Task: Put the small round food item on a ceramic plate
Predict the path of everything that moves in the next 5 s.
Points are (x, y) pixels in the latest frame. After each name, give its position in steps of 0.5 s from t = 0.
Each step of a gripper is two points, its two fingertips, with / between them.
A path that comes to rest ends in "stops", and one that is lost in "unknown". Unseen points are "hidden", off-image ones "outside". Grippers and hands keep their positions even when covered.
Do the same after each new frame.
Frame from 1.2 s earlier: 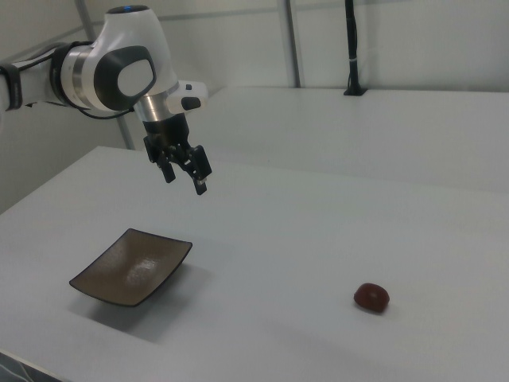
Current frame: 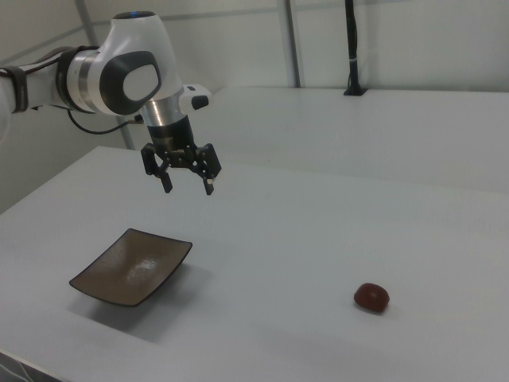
small round dark red food item: (371, 298) (371, 298) (371, 298) (371, 298) (371, 298) (371, 298) (371, 298) (373, 296) (374, 294) (367, 273) (297, 249)
gripper: (209, 193)/(171, 191) (233, 193)/(190, 201) (267, 202)/(225, 220) (319, 218)/(285, 244) (365, 254)/(336, 284) (384, 279)/(357, 309) (388, 287)/(363, 316) (384, 298)/(374, 309) (379, 298)/(374, 303) (374, 278)/(371, 282) (300, 242)/(294, 245)

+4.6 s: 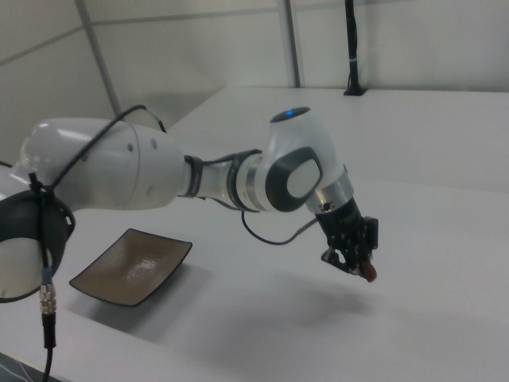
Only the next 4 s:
small round dark red food item: (366, 269) (281, 244) (222, 241) (185, 257) (149, 274) (133, 281) stops
gripper: (368, 272)/(364, 276) (283, 238)/(277, 240) (200, 239)/(195, 239) (150, 255)/(145, 254) (142, 267)/(118, 262) (152, 258)/(119, 251) (171, 216)/(139, 209) (198, 199)/(171, 190) (213, 204)/(181, 195)

